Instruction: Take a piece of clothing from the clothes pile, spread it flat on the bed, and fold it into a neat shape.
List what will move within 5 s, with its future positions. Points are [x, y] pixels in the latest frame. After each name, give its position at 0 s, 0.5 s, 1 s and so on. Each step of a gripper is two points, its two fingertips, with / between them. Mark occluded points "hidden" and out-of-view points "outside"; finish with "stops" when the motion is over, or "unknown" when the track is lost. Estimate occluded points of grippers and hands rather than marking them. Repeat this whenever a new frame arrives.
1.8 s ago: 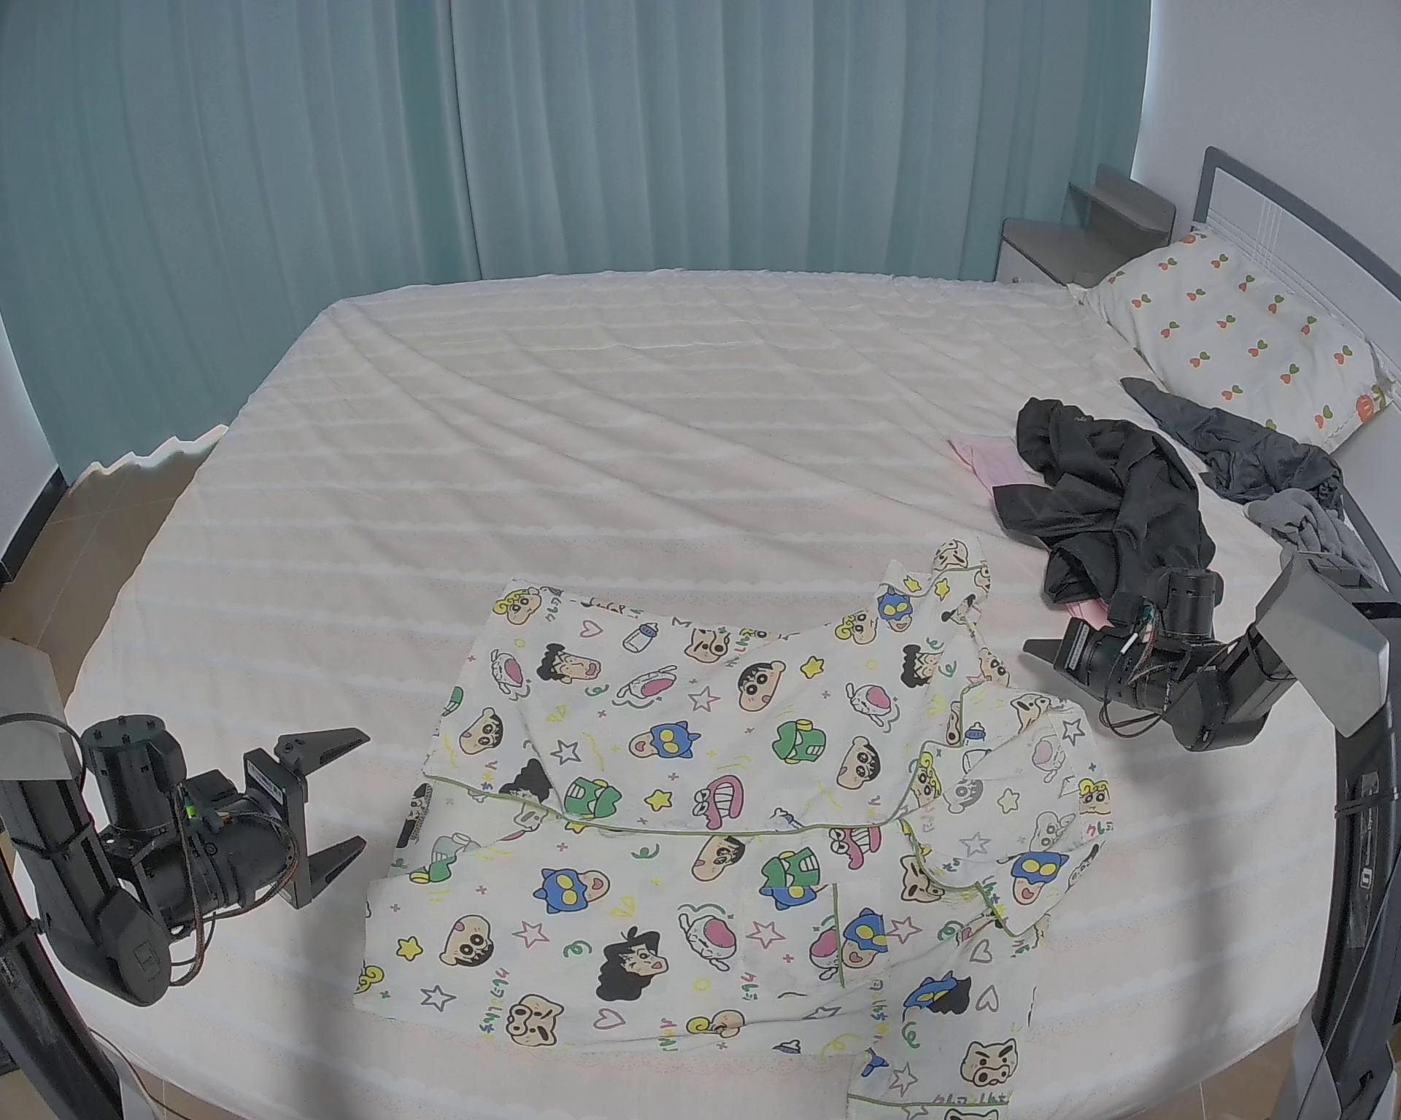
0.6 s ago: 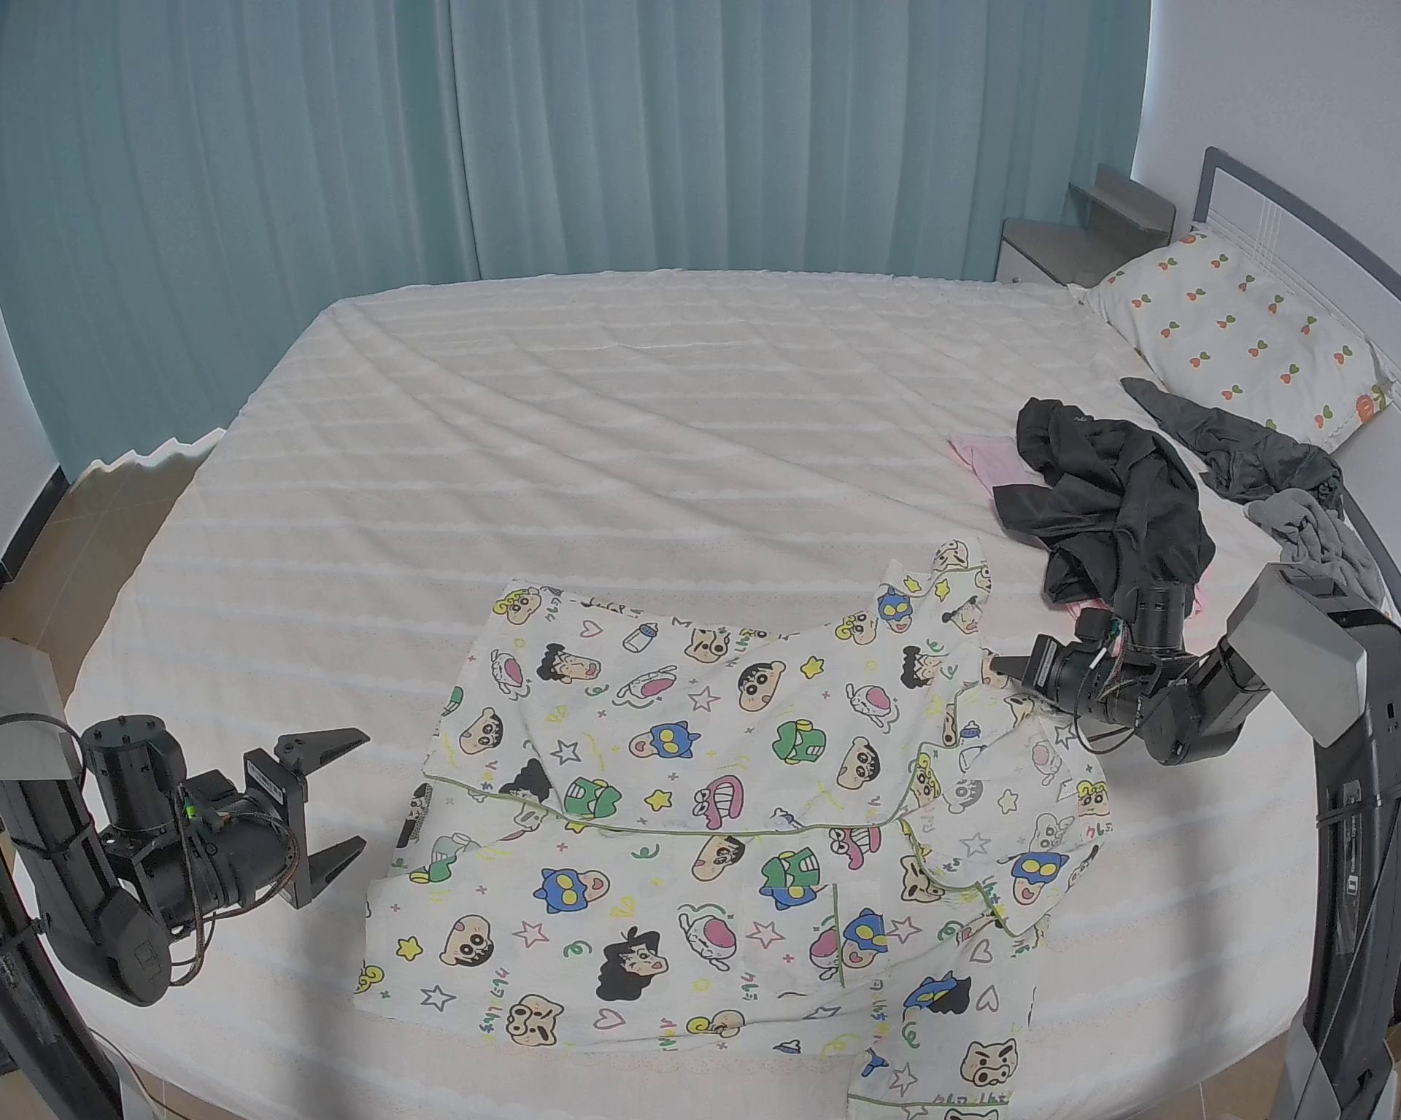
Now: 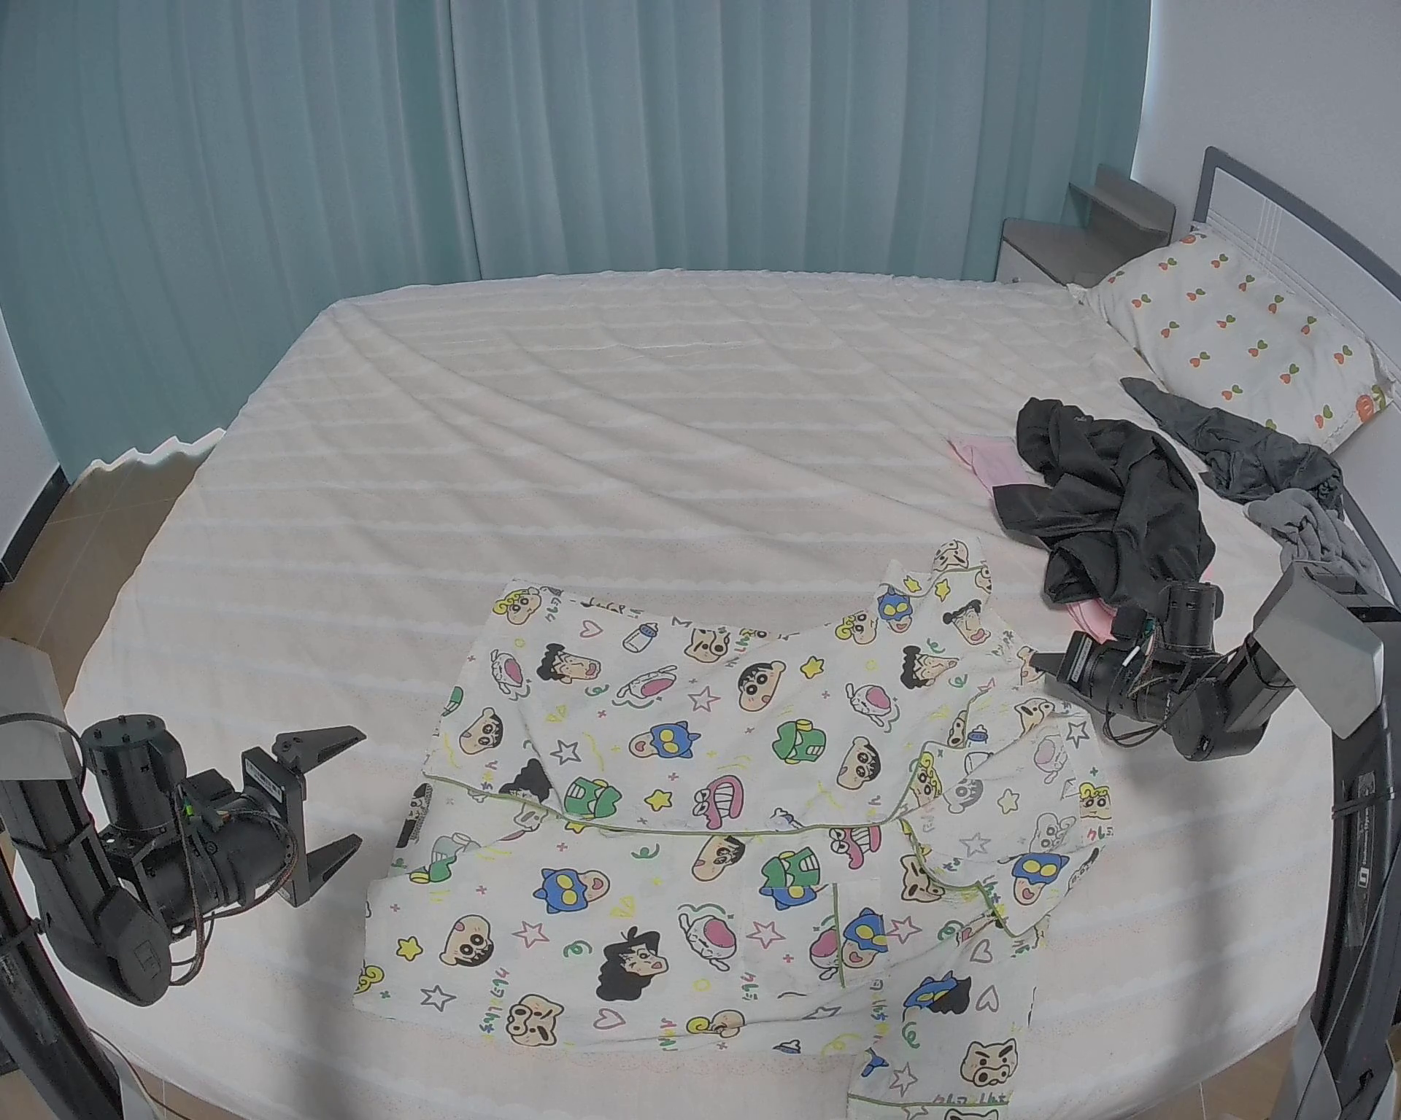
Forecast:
white cartoon-print pajama shirt: [751, 829] [752, 829] [753, 829] [753, 829] [752, 792] [751, 735] [751, 710] stops
robot's left gripper: [356, 836]/[356, 736] [355, 835]/[356, 735] [356, 836]/[357, 736] [362, 851]/[365, 752] [382, 878]/[395, 785] [385, 939]/[438, 870] [418, 901]/[465, 822] [418, 868]/[459, 796] [439, 846]/[441, 843] [416, 834]/[418, 831] [412, 833]/[414, 830]
robot's right gripper: [1034, 660]/[1037, 662] [1056, 659]/[1059, 661] [1059, 661]/[1070, 669] [1064, 693]/[1112, 731] [1082, 787]/[1132, 819] [1077, 805]/[1128, 836] [1075, 805]/[1127, 834] [1059, 814]/[1112, 842] [1000, 889]/[1065, 907] [946, 949]/[1017, 954] [923, 956]/[995, 960]

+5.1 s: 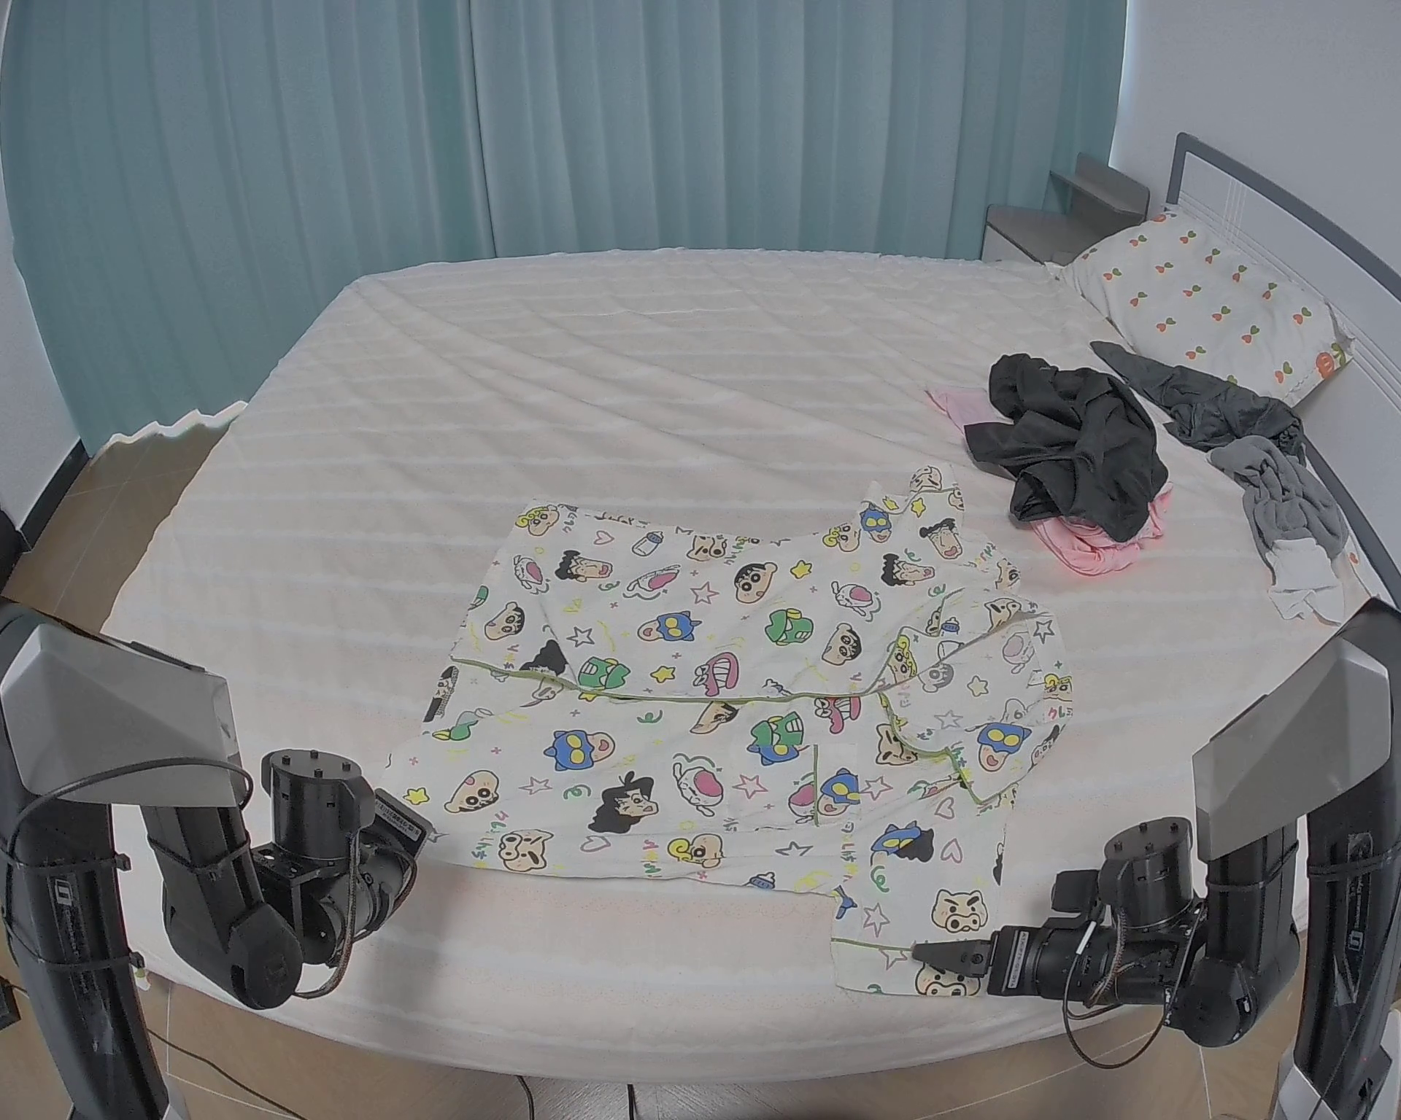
white cartoon-print pajama shirt: [746, 707] [745, 709] [744, 714] [740, 730] [740, 761] [736, 792] [736, 788] [741, 743] [742, 722] stops
robot's left gripper: [412, 832]/[414, 829] [411, 836]/[413, 833] [410, 860]/[412, 858] [414, 900]/[416, 898] [413, 943]/[416, 941] [411, 991]/[415, 990] [422, 950]/[425, 949] [435, 789]/[438, 786] [457, 728]/[460, 726] [417, 748]/[475, 679] [370, 762]/[410, 678]
robot's right gripper: [919, 951]/[990, 957] [939, 952]/[947, 953] [969, 965]/[972, 965] [987, 987]/[990, 987] [1007, 1016]/[1011, 1016] [1023, 1053]/[1028, 1052] [1027, 1005]/[1031, 1004] [1037, 849]/[1041, 850] [1020, 753]/[1023, 755] [1004, 722]/[1050, 761] [1022, 682]/[1061, 739]

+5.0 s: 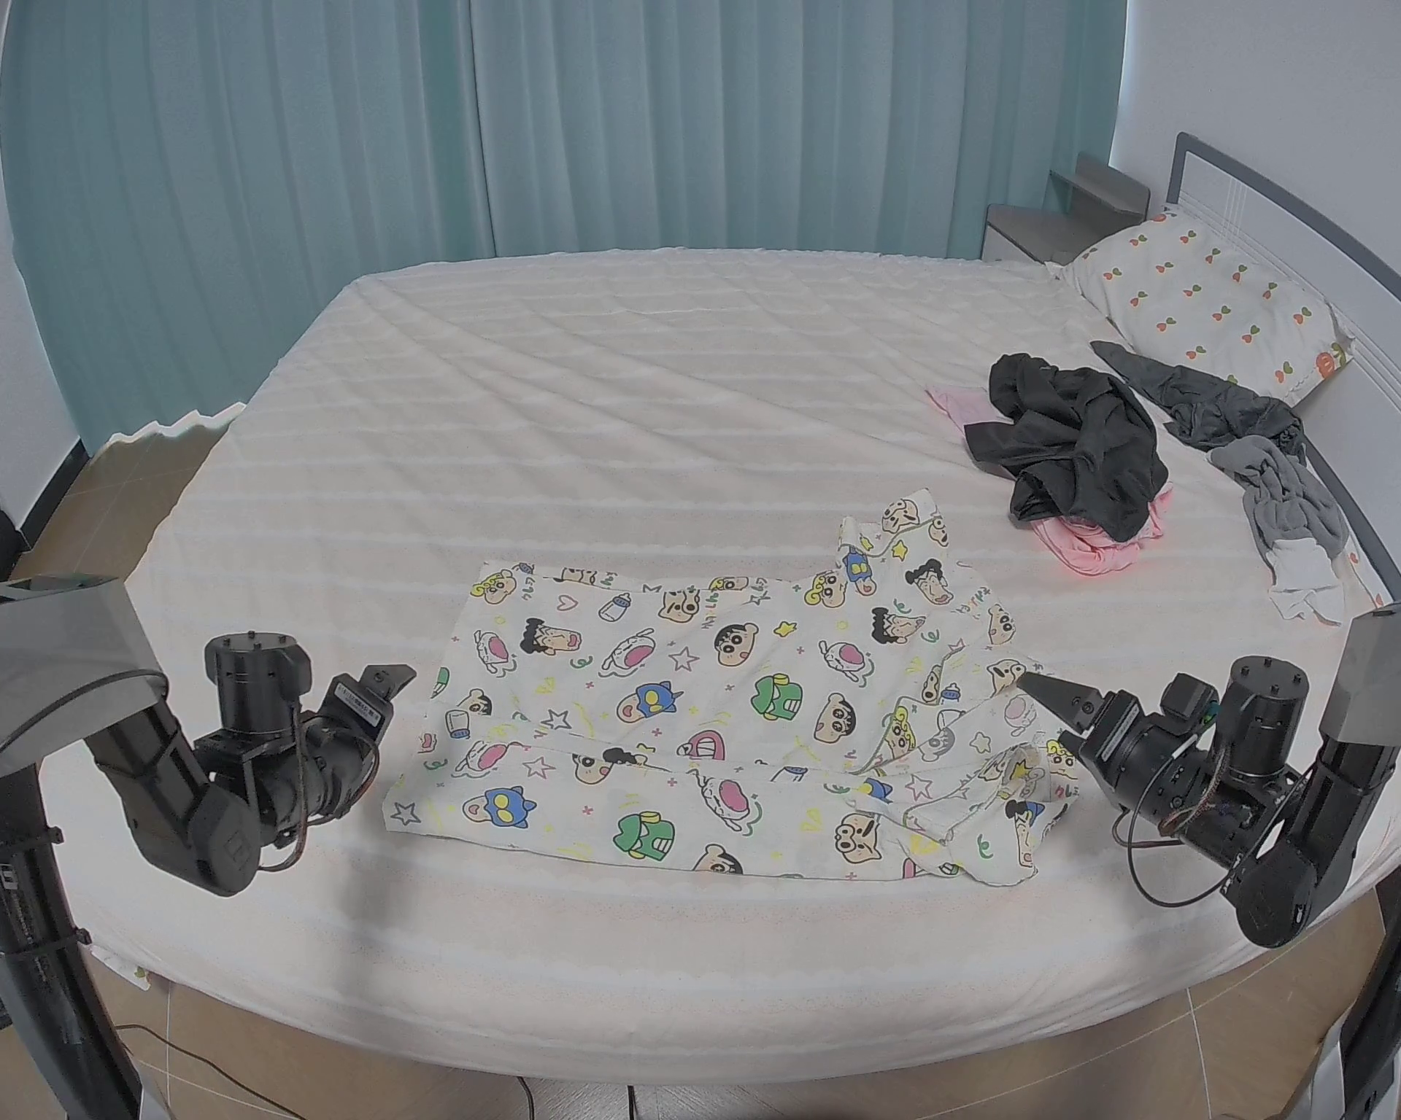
robot's left gripper: [370, 762]/[410, 678] [385, 840]/[388, 736] [376, 848]/[377, 743] [379, 851]/[382, 747] [383, 855]/[389, 753] stops
robot's right gripper: [1022, 682]/[1061, 739] [956, 758]/[1008, 811] [932, 775]/[985, 828] [932, 755]/[986, 810] [931, 762]/[983, 817] [951, 795]/[956, 800] [962, 765]/[964, 767] [942, 686]/[945, 688] [955, 692]/[958, 695] [958, 798]/[962, 800] [884, 828]/[966, 869]

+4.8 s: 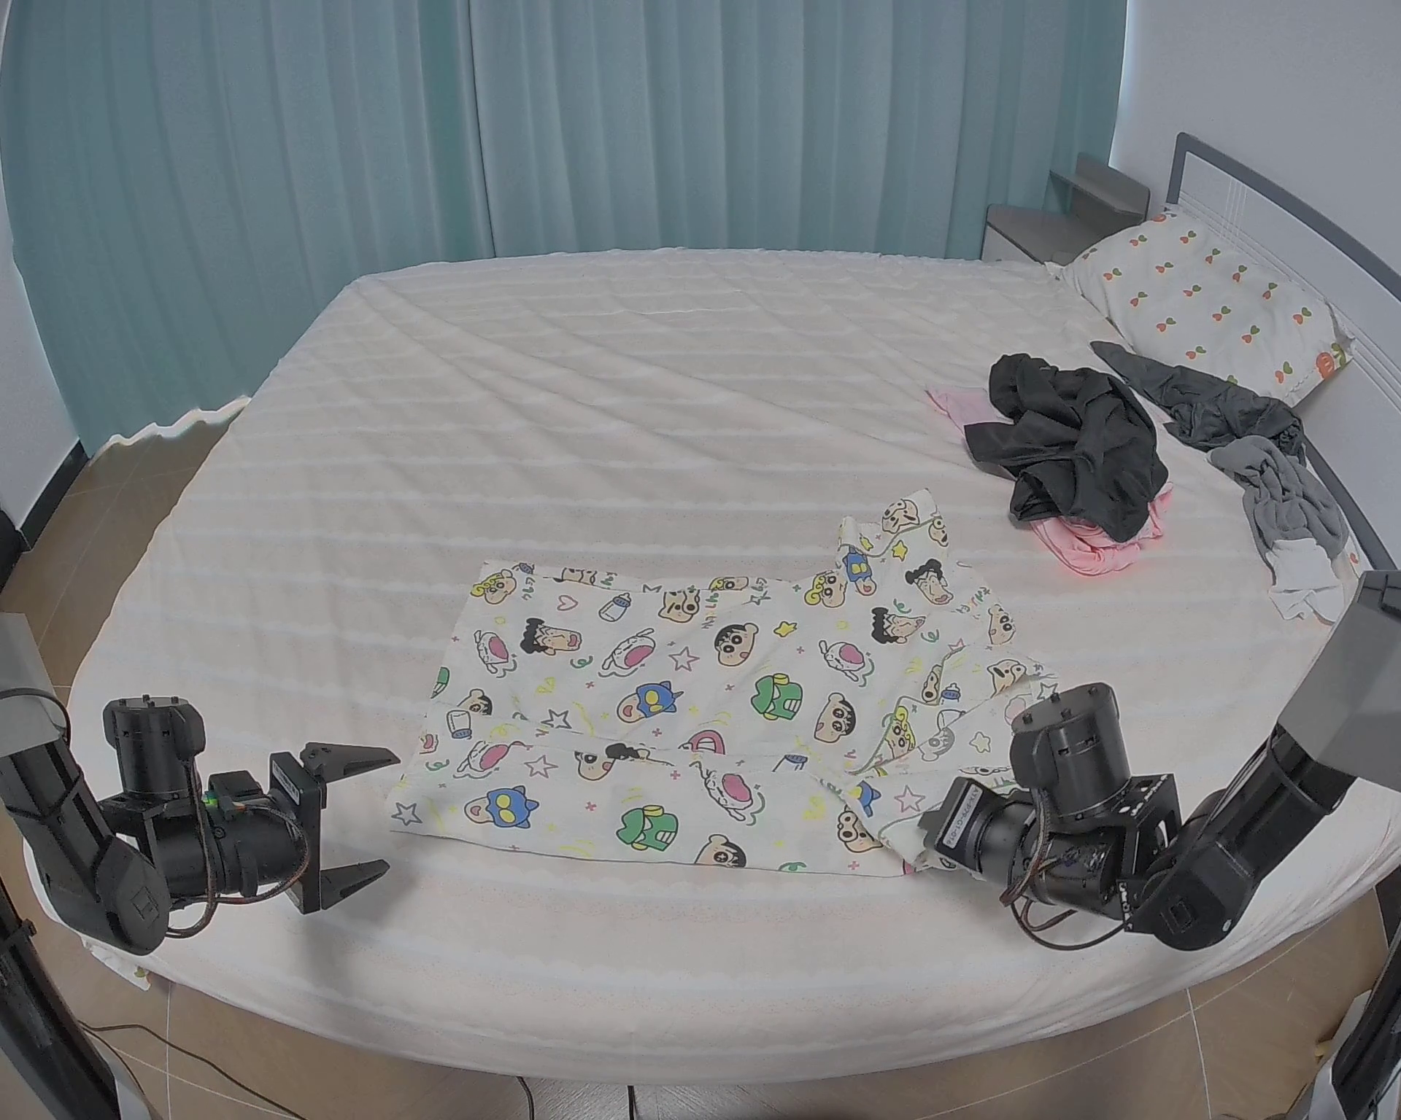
robot's right gripper: [927, 821]/[945, 831] [891, 796]/[980, 844] [1000, 822]/[1059, 852] [1033, 787]/[1079, 804] [995, 817]/[1041, 833] [1013, 805]/[1032, 816] [1022, 845]/[1024, 846] [1008, 855]/[1036, 866] [942, 817]/[997, 824] [779, 783]/[863, 809] [739, 791]/[830, 814]

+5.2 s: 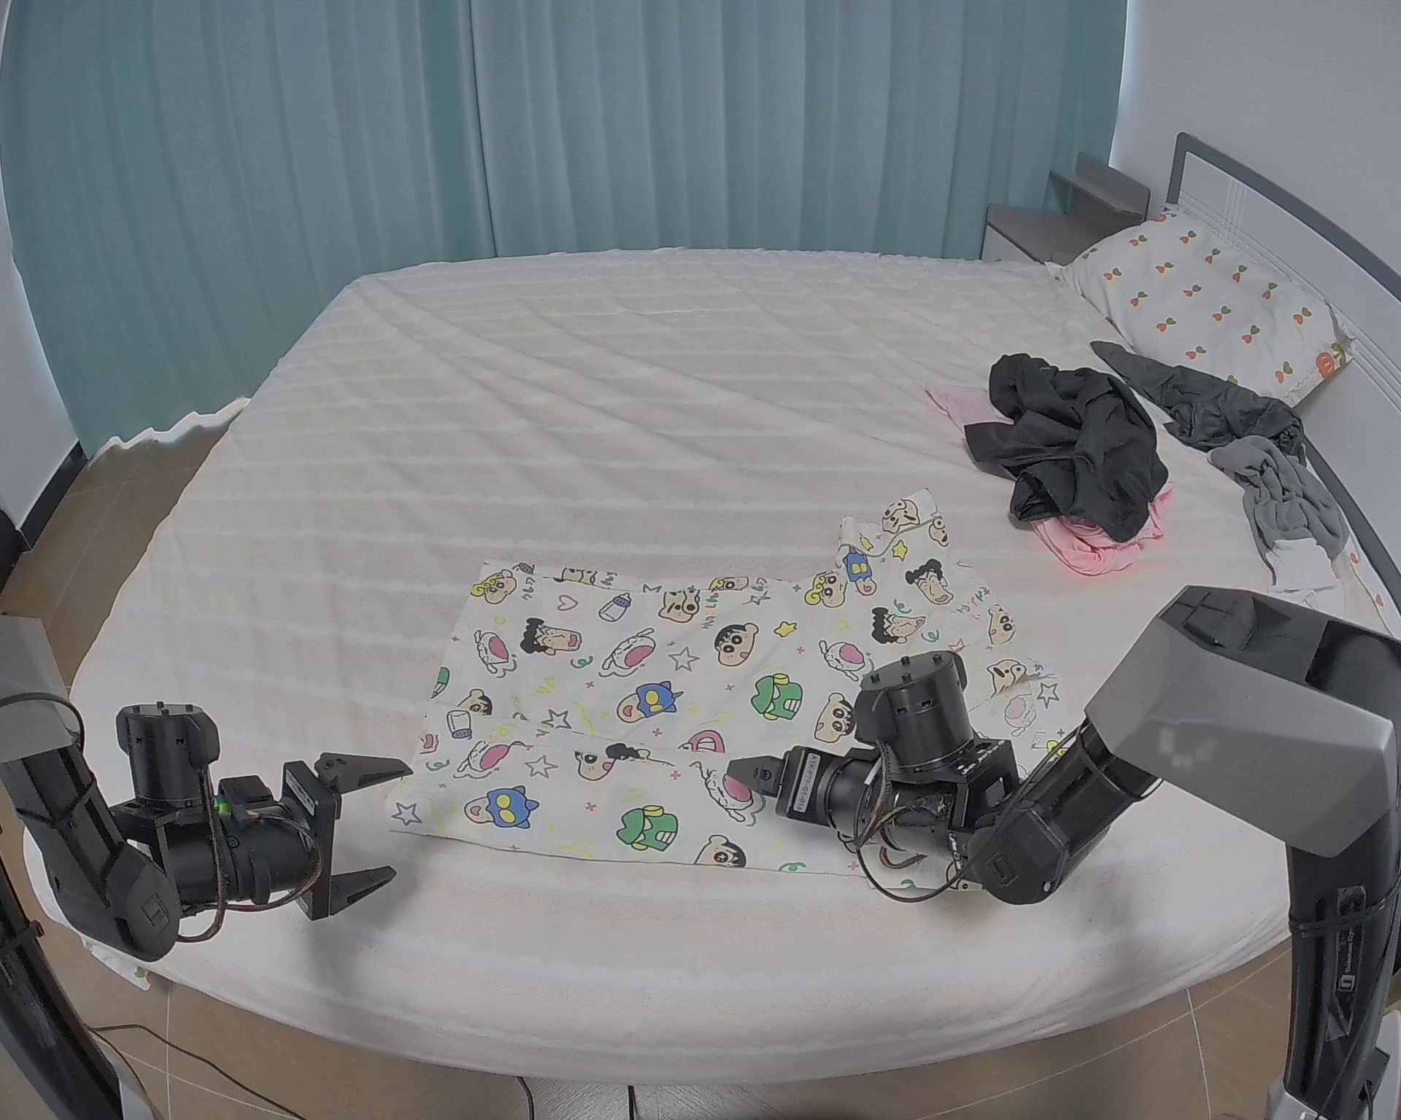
white cartoon-print pajama shirt: [742, 720] [742, 720] [742, 720] [744, 772] [746, 787] [749, 827] stops
robot's left gripper: [391, 869]/[405, 771] [391, 869]/[405, 771] [392, 867]/[405, 769] [391, 866]/[405, 768] [389, 865]/[402, 767] [367, 807]/[405, 742] [371, 836]/[439, 833] [385, 843]/[454, 847] [401, 850]/[469, 855] [431, 865]/[434, 865] [422, 860]/[427, 860]
robot's right gripper: [736, 767]/[828, 792] [740, 743]/[830, 770] [875, 764]/[948, 804] [1007, 697]/[1055, 750] [996, 714]/[1047, 766] [994, 727]/[1049, 771] [1014, 762]/[1065, 805] [1010, 789]/[1062, 829] [1008, 795]/[1060, 834] stops

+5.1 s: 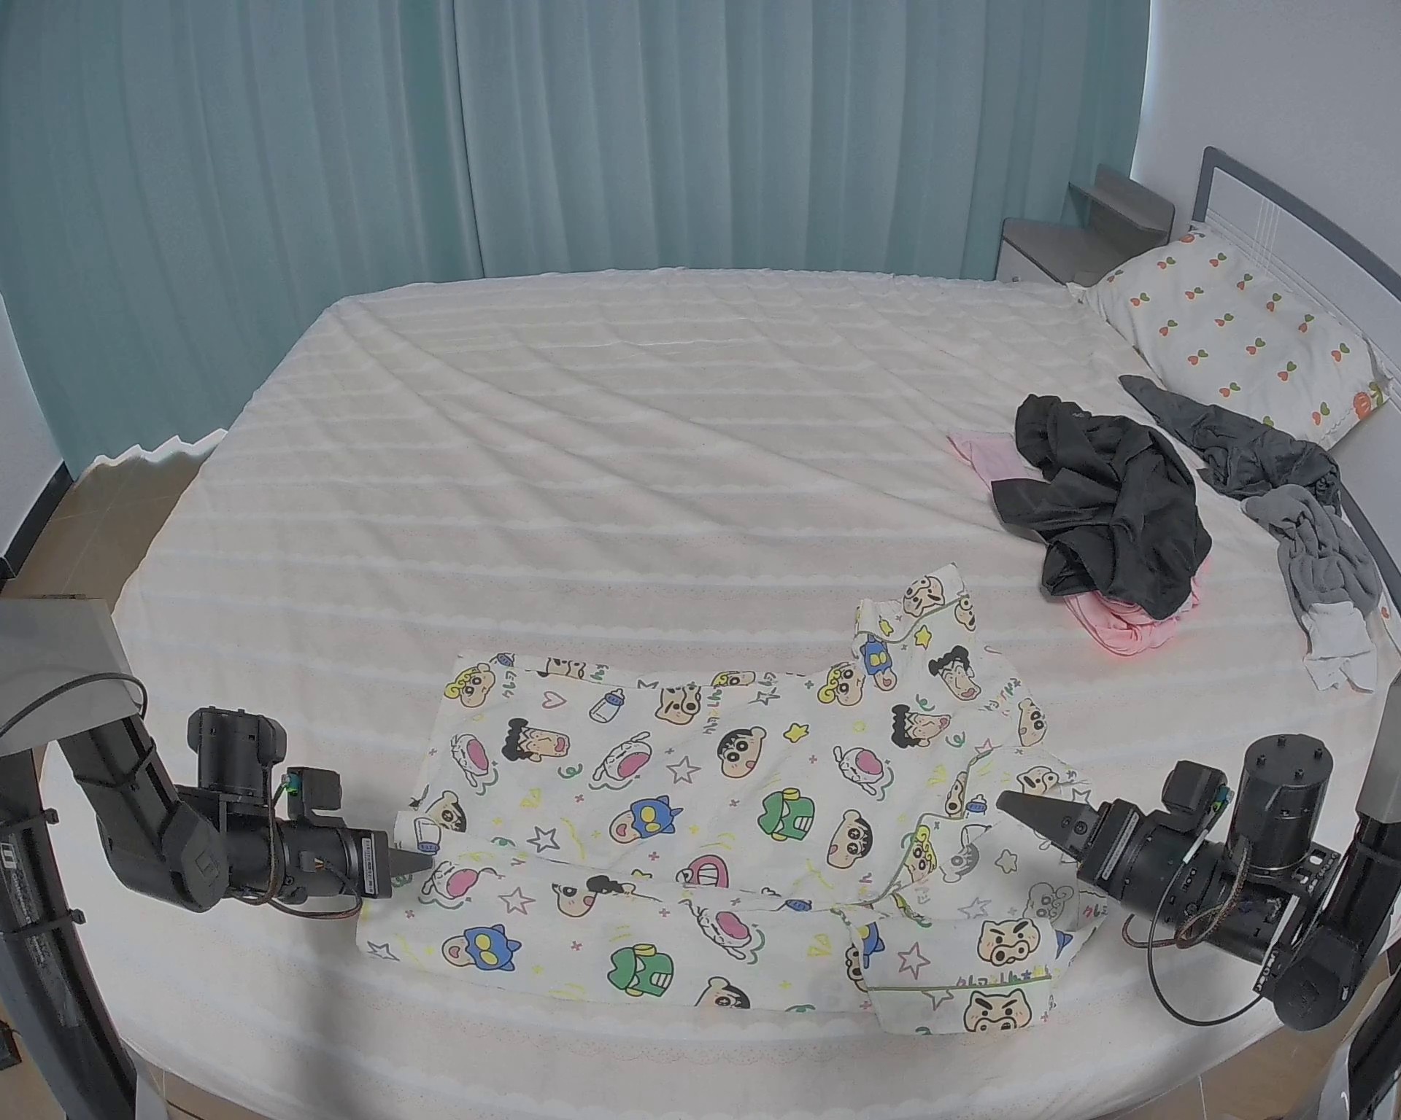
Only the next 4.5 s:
robot's left gripper: [412, 859]/[427, 860] [390, 859]/[462, 860] [393, 869]/[464, 872] [404, 871]/[470, 868] [417, 864]/[420, 863] [400, 857]/[404, 857] [382, 872]/[385, 872] [370, 905]/[374, 904] [368, 882]/[372, 880] [398, 861]/[402, 859]

